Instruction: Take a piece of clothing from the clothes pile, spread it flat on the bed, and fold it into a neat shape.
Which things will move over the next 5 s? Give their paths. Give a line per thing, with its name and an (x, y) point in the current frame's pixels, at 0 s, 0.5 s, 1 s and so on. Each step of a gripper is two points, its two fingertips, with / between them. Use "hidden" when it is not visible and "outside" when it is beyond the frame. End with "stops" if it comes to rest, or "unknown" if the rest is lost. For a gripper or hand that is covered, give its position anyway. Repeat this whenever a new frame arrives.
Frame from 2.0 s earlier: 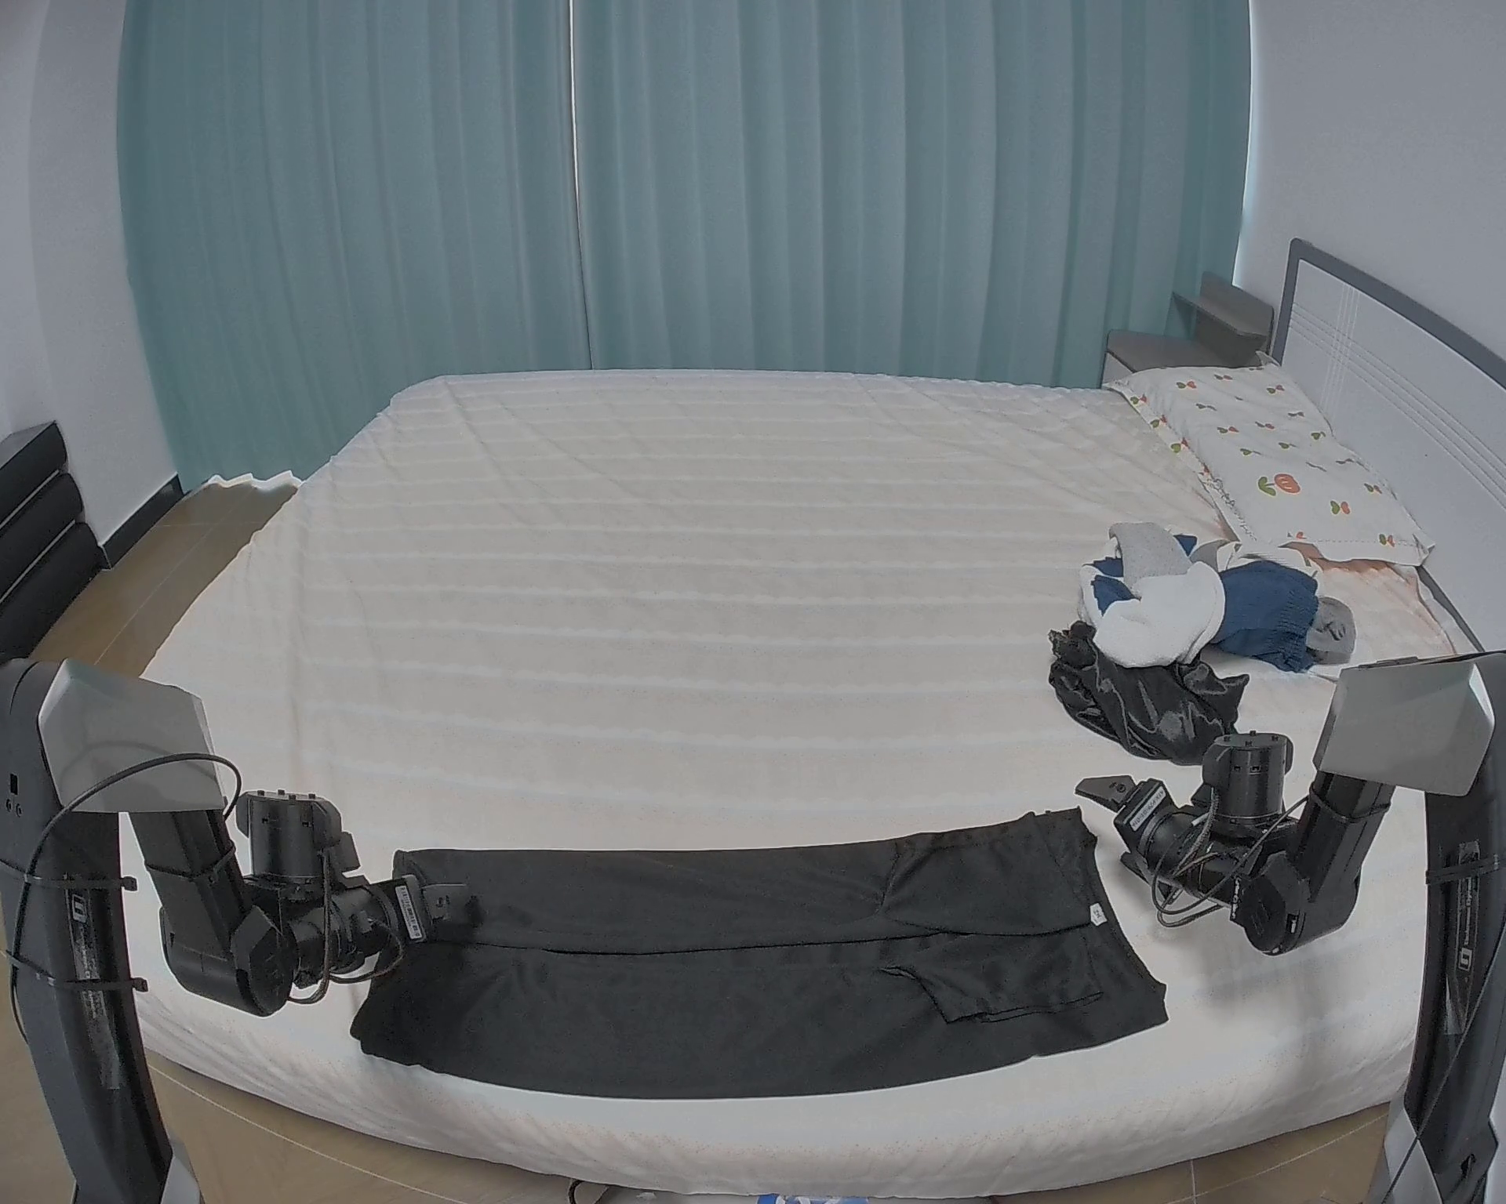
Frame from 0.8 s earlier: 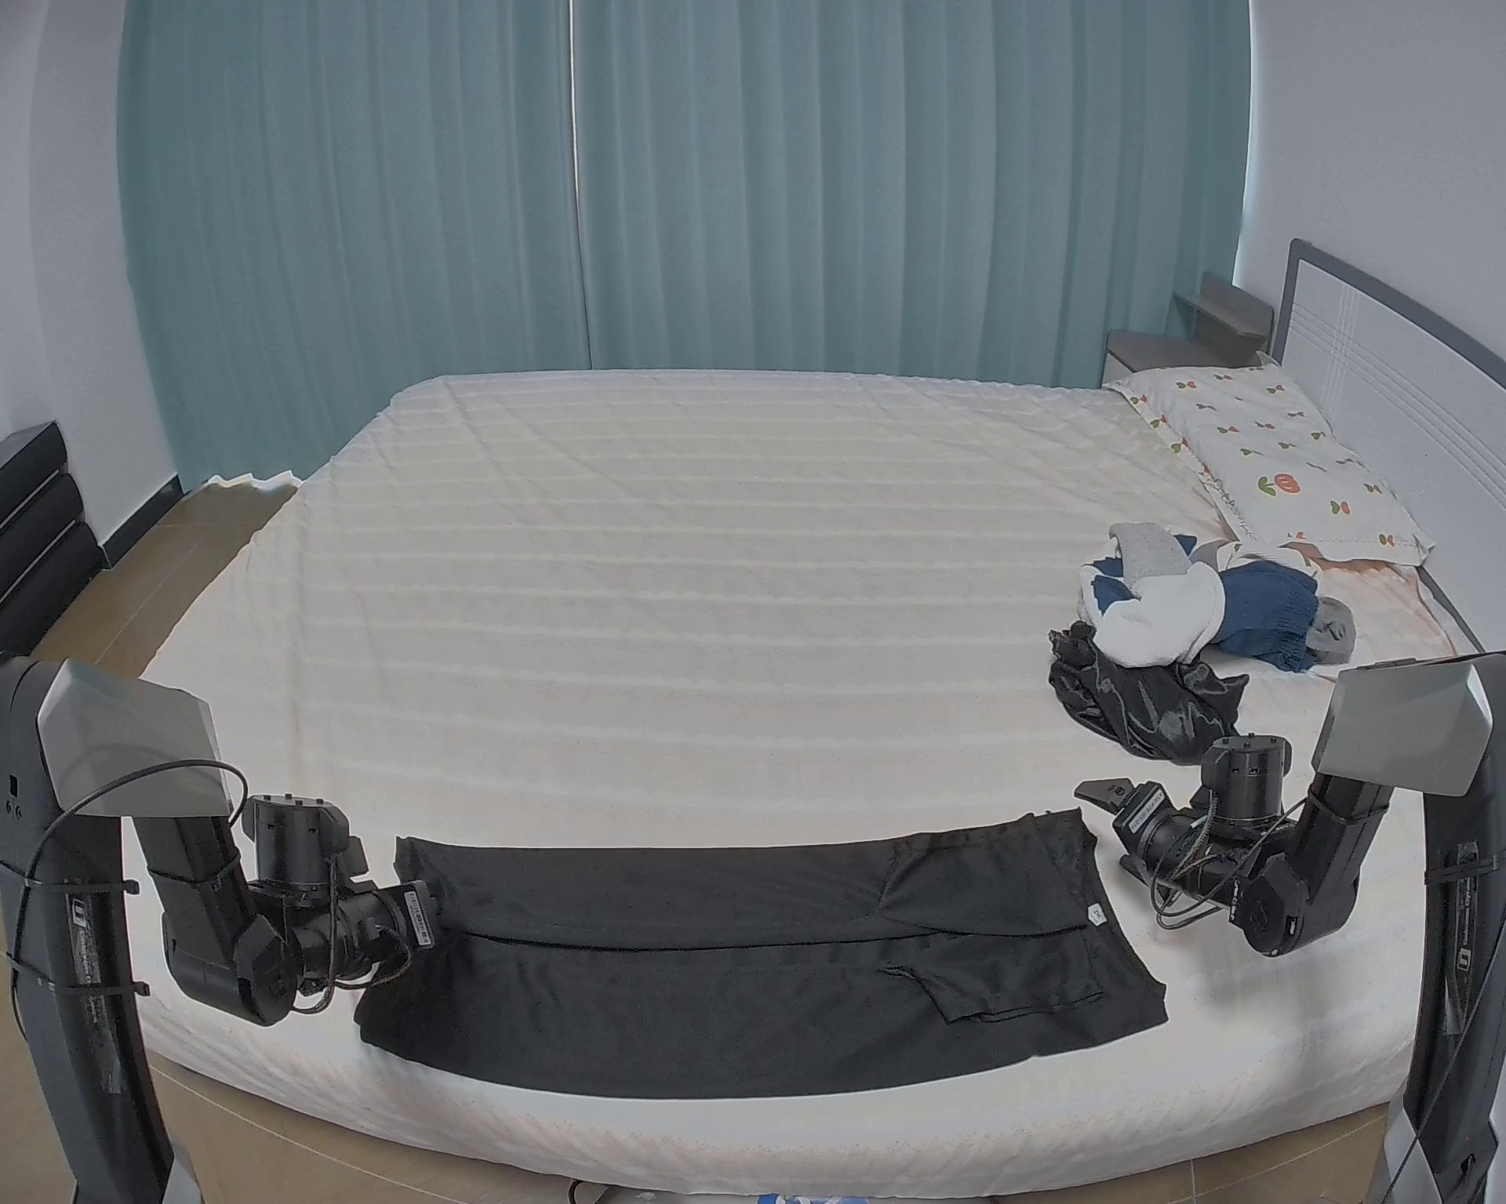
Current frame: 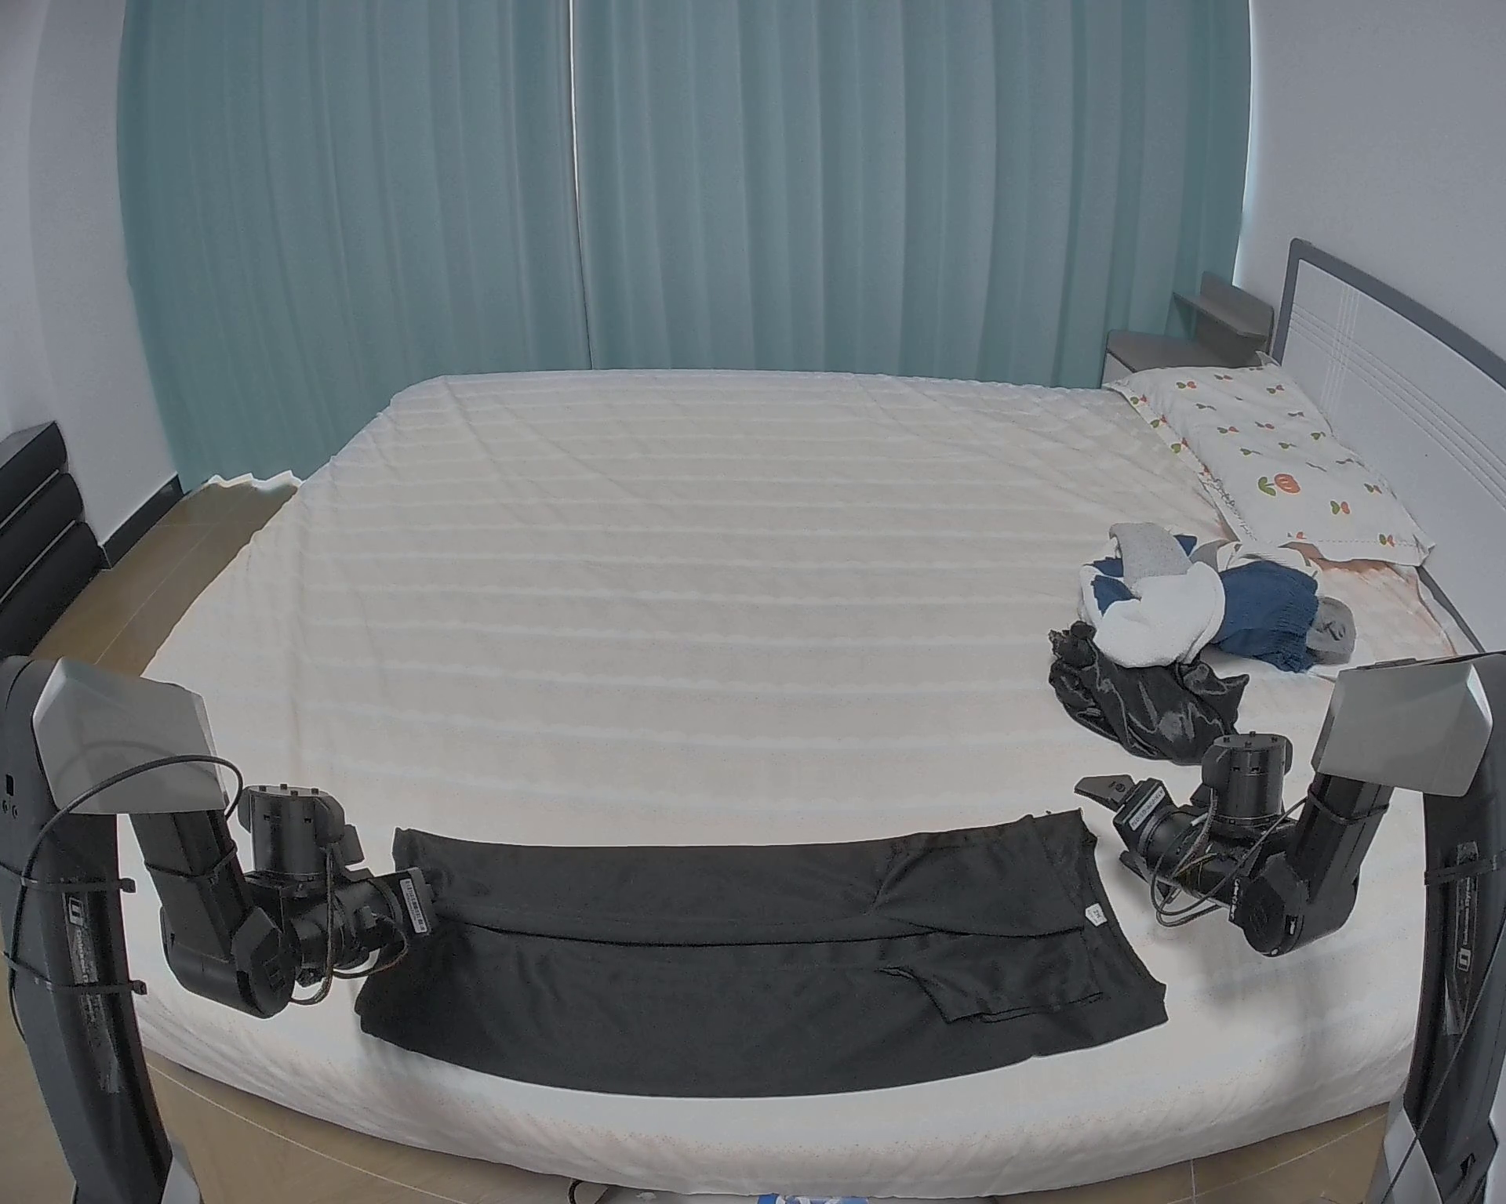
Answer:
black trousers: (767, 955) (764, 927) (762, 910) (753, 910) (708, 910) (651, 911) (609, 915) (598, 919) (600, 914) (603, 887) (630, 876)
robot's left gripper: (422, 891)/(428, 890) (419, 880)/(425, 879) (428, 853)/(435, 851) (449, 855)/(455, 853) (487, 848)/(495, 846) (559, 827)/(566, 824) (640, 789)/(648, 785) (655, 838)/(741, 786) (594, 892)/(694, 828) (516, 933)/(598, 853) (480, 912)/(544, 821)
robot's right gripper: (1084, 779)/(1125, 847) (1084, 780)/(1125, 849) (1084, 780)/(1125, 848) (1084, 780)/(1126, 848) (1082, 782)/(1125, 850) (1082, 782)/(1124, 849) (1079, 784)/(1122, 851) (1079, 786)/(1122, 852) (1079, 787)/(1122, 854) (1079, 787)/(1122, 854) (1003, 788)/(1062, 844)

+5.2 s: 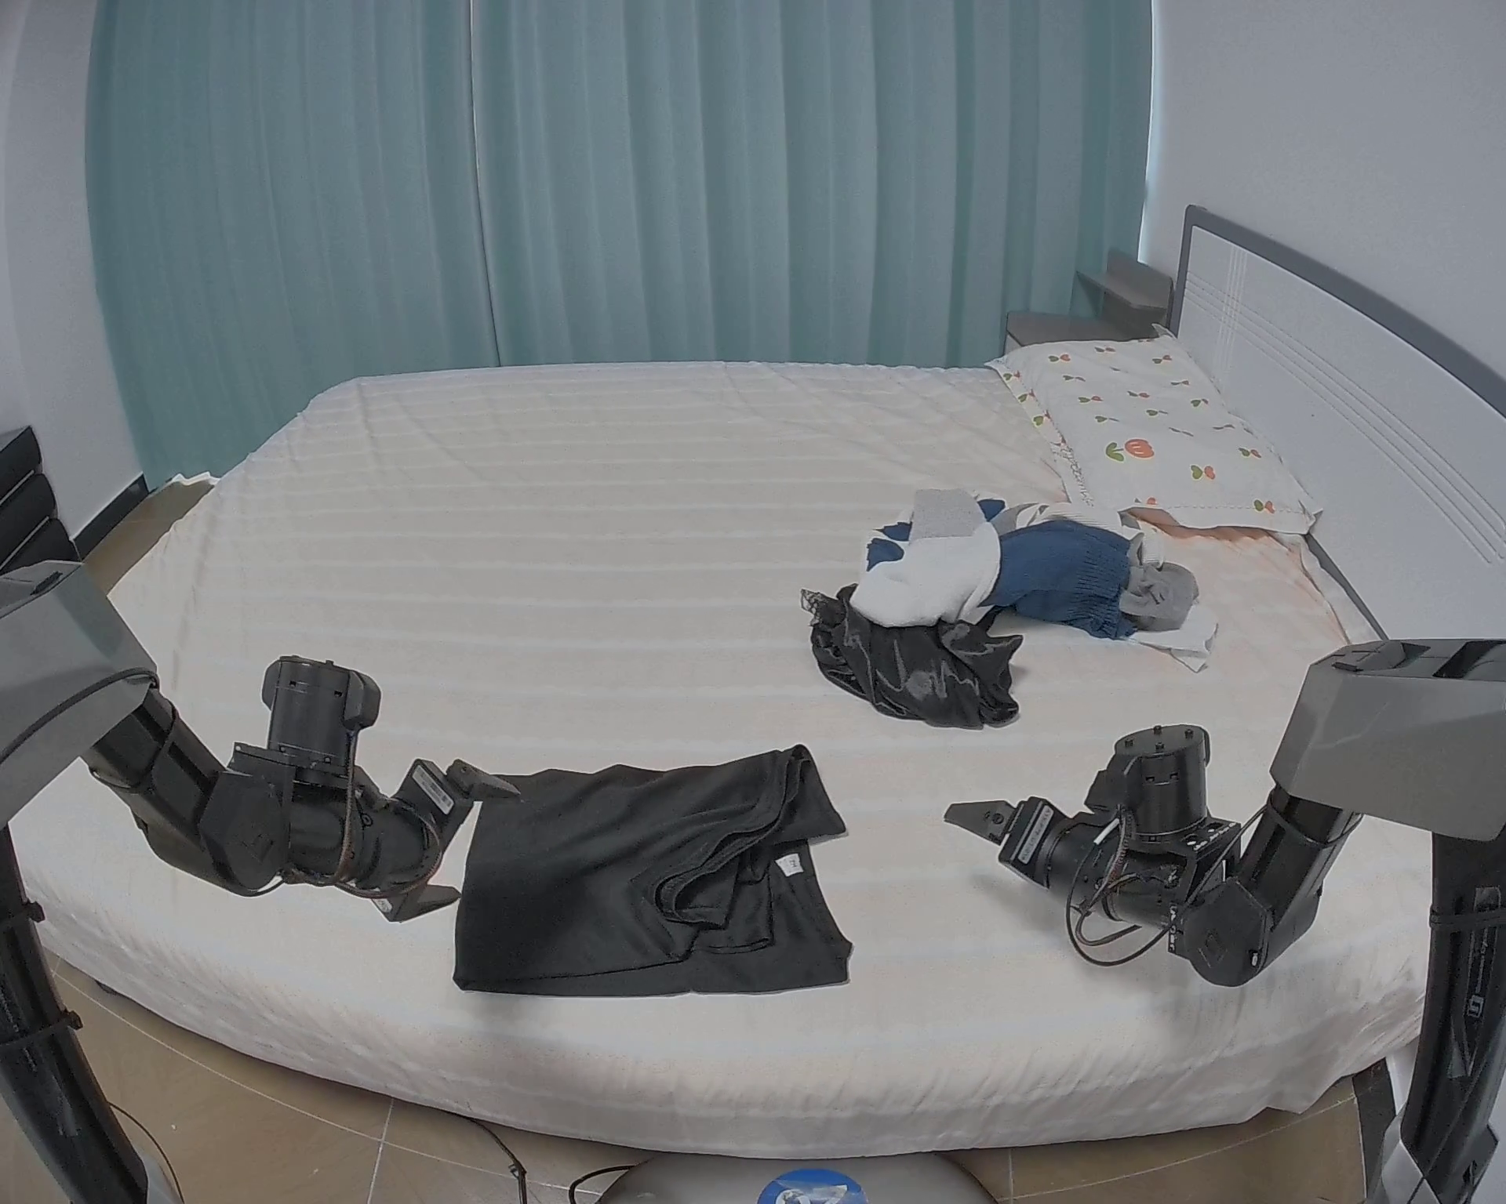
black trousers: (647, 877) (760, 880) (813, 885) (867, 890) (900, 894) (901, 894) (903, 894) (905, 895) (906, 898) (911, 929) (911, 924)
robot's left gripper: (459, 891)/(515, 797) (427, 887)/(477, 793) (427, 896)/(477, 805) (426, 902)/(479, 813) stops
robot's right gripper: (956, 803)/(1025, 853) (874, 836)/(956, 869) (831, 853)/(921, 872) (897, 872)/(930, 873) (1002, 889)/(1008, 889) (1079, 914)/(1085, 913) (1056, 930)/(1137, 925) (1092, 855)/(1167, 862) (1030, 772)/(1100, 805) (1003, 774)/(1072, 806) (1059, 790)/(1063, 792)

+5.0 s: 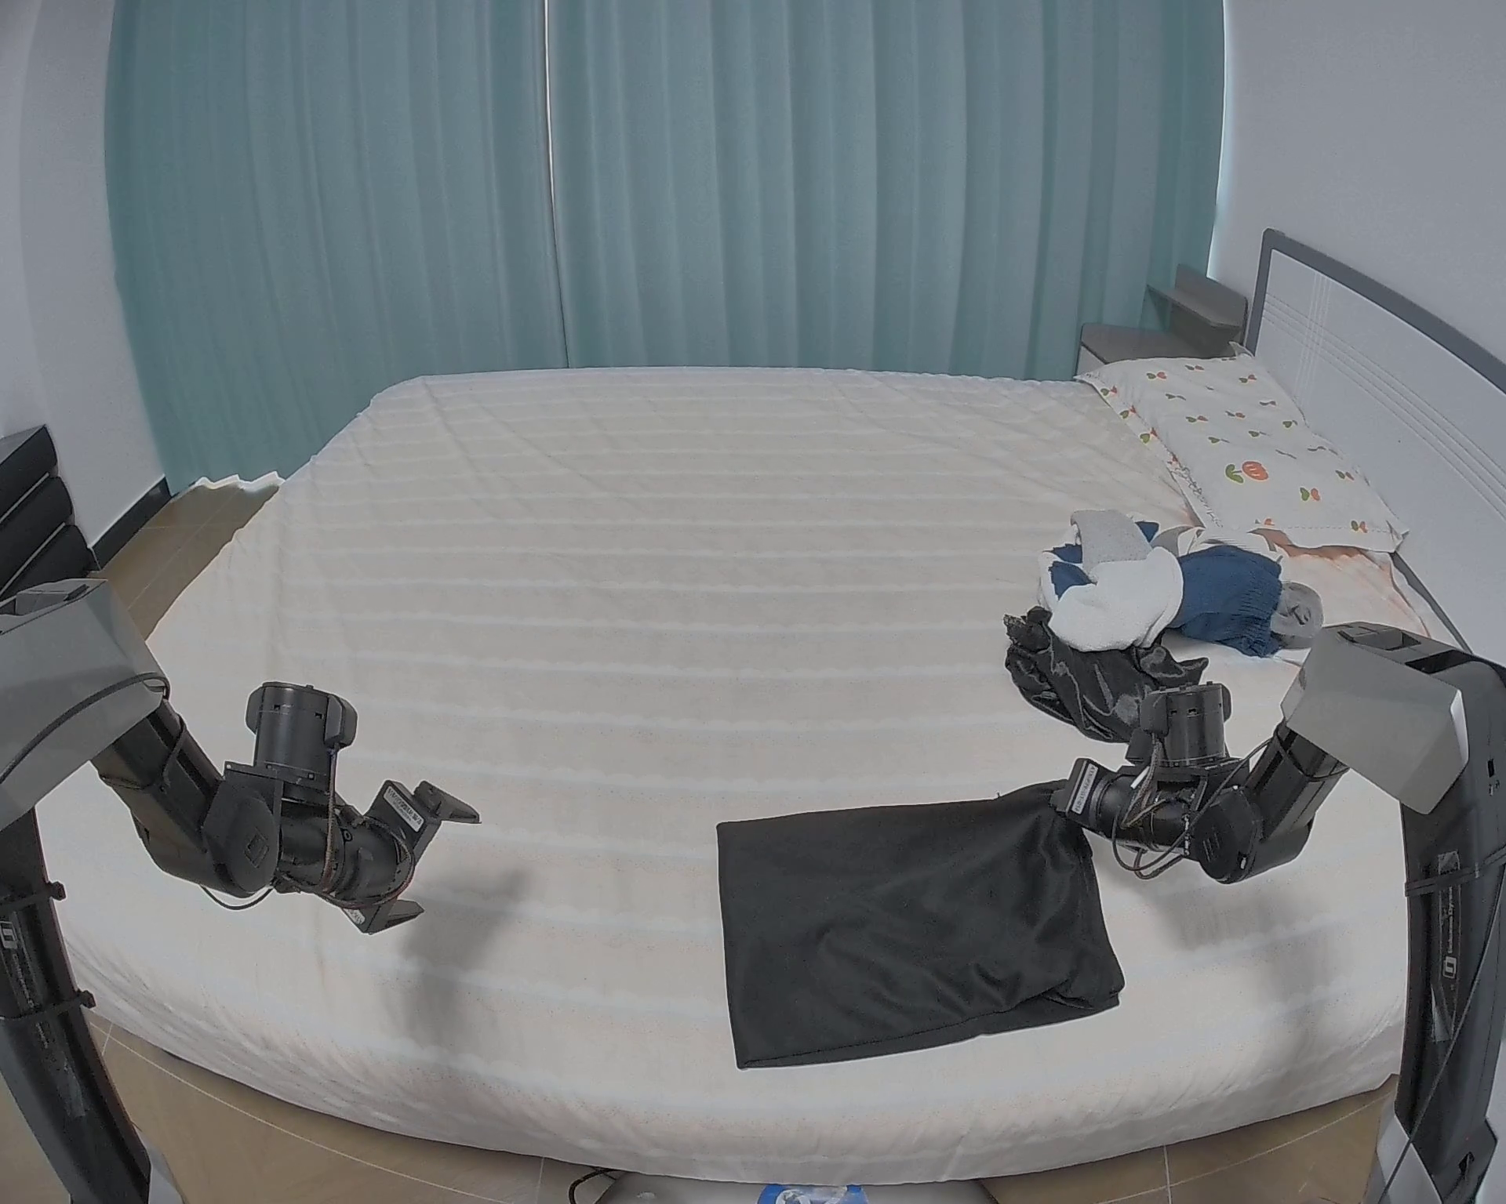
robot's right gripper: (1059, 790)/(1063, 792) (1047, 780)/(1091, 807) (1063, 854)/(1130, 886) (1080, 953)/(1151, 929) (1072, 988)/(1129, 959) (1112, 989)/(1117, 987) (1110, 997)/(1156, 971) (1109, 932)/(1174, 906) (1048, 804)/(1114, 829) (1045, 796)/(1071, 811) (1067, 796)/(1071, 800)

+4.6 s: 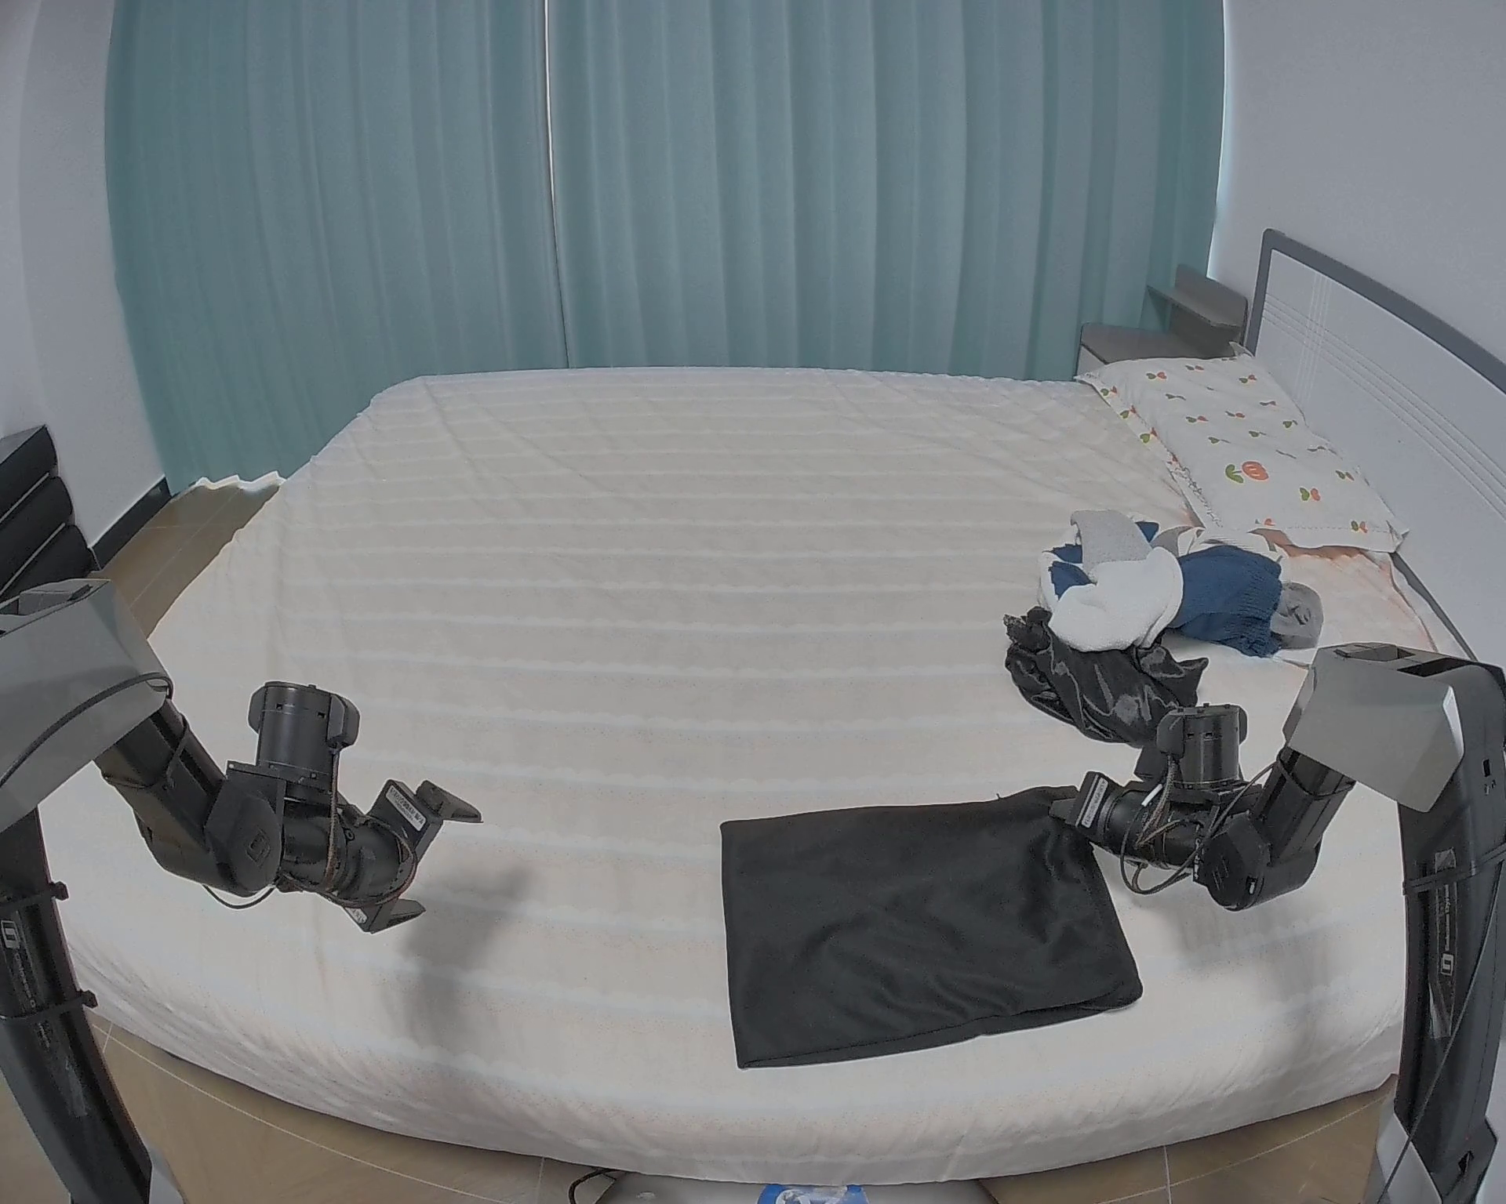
black trousers: (920, 926) (920, 926) (920, 920) (914, 895) (882, 895) (788, 900) (720, 907) stops
robot's left gripper: (425, 904)/(479, 816) (423, 904)/(477, 817) (424, 903)/(478, 815) (425, 904)/(480, 817) (427, 905)/(482, 818) (429, 904)/(484, 817) (462, 922)/(527, 839) (472, 912)/(557, 869) (507, 904)/(592, 872) (521, 910)/(609, 882) (548, 893)/(587, 880)
robot's right gripper: (1057, 799)/(1063, 803) (1066, 794)/(1081, 805) (1072, 744)/(1111, 811) (1082, 729)/(1116, 799) (1082, 739)/(1116, 807) (1077, 746)/(1114, 812) (1074, 752)/(1112, 817) stops

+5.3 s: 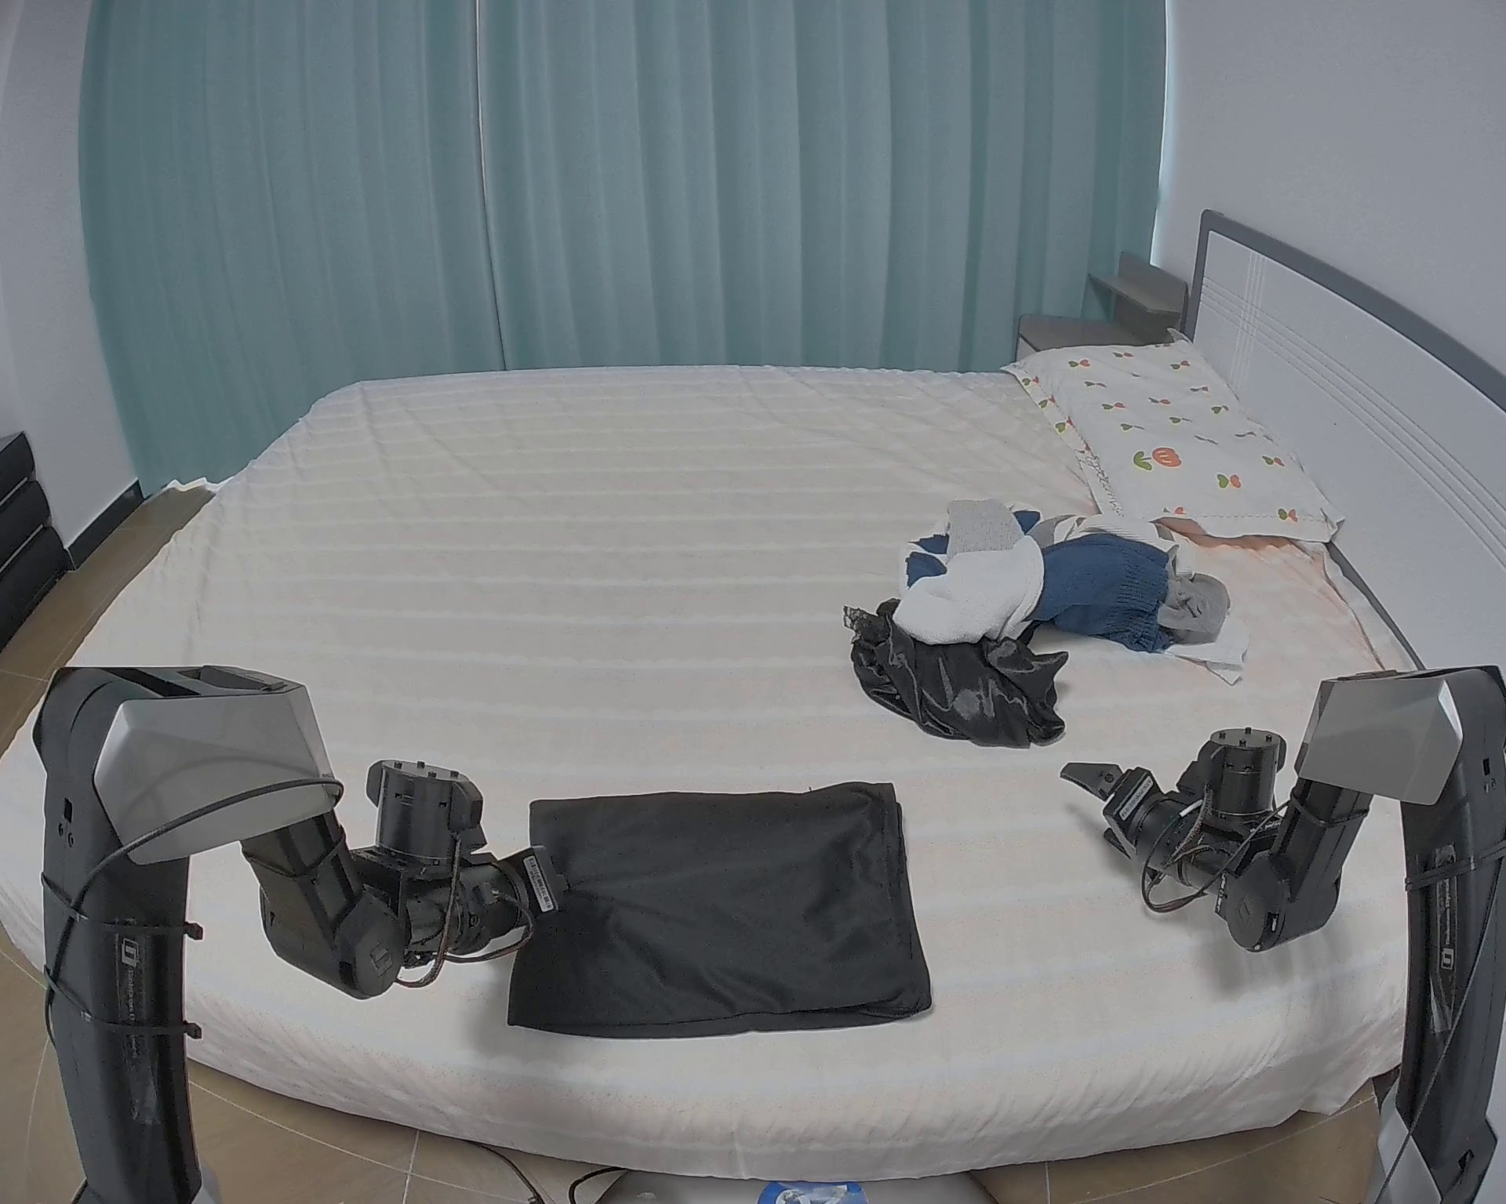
black trousers: (718, 910) (716, 910) (713, 912) (709, 919) (710, 925) (713, 935) stops
robot's left gripper: (560, 884)/(565, 882) (552, 873)/(557, 871) (530, 873)/(535, 870) (521, 876)/(526, 873) (520, 882)/(525, 879) (522, 886)/(528, 883) (494, 884)/(575, 845) (523, 846)/(592, 811) (524, 810)/(528, 807) stops
robot's right gripper: (1070, 763)/(1110, 824) (1070, 763)/(1111, 824) (1071, 761)/(1111, 822) (1070, 761)/(1110, 822) (1071, 761)/(1111, 822) (1070, 761)/(1110, 822) (1044, 776)/(1088, 835) (981, 825)/(1035, 875) (977, 836)/(1033, 885) (940, 811)/(999, 857) (854, 773)/(927, 815)

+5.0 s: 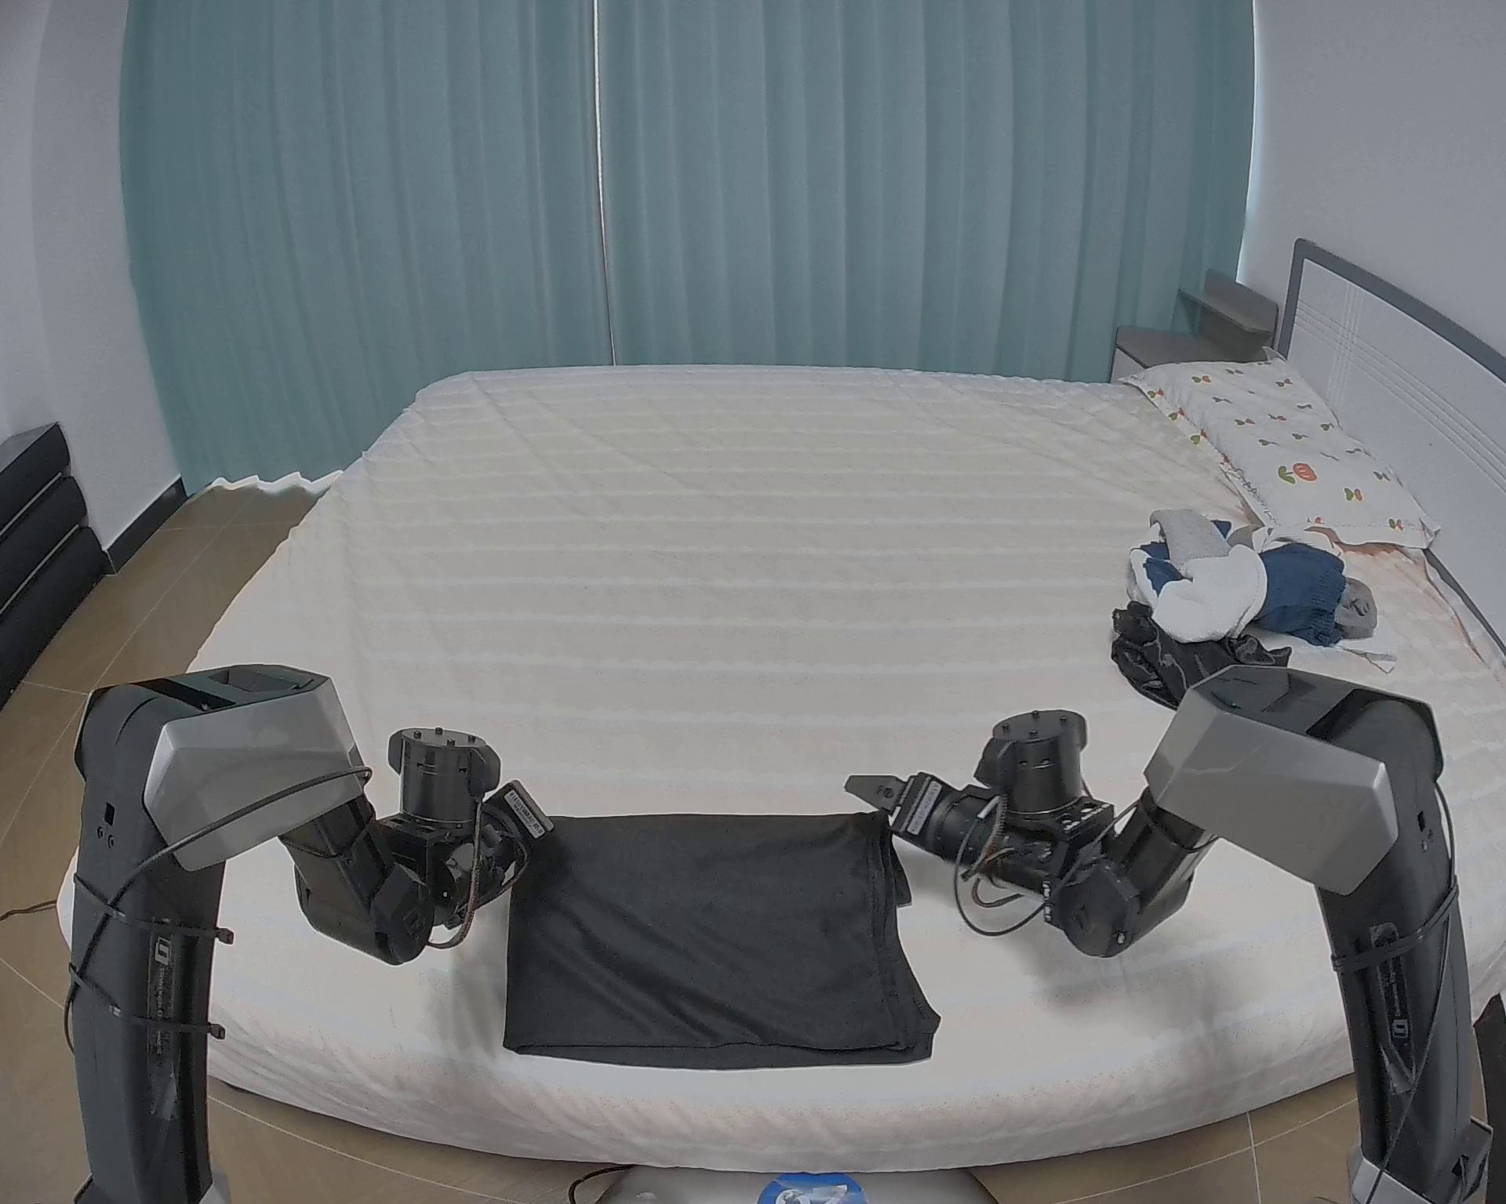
robot's left gripper: (519, 818)/(523, 815) (519, 819)/(523, 816) (521, 822)/(525, 819) (493, 846)/(554, 800) (469, 853)/(535, 790) stops
robot's right gripper: (854, 773)/(927, 815) (861, 800)/(868, 803) (883, 793)/(888, 796) (856, 784)/(927, 824) (875, 904)/(949, 928) (851, 976)/(930, 976) (892, 995)/(902, 993) (912, 1009)/(918, 1008) (877, 932)/(961, 922) (850, 790)/(934, 806) (884, 784)/(894, 787)

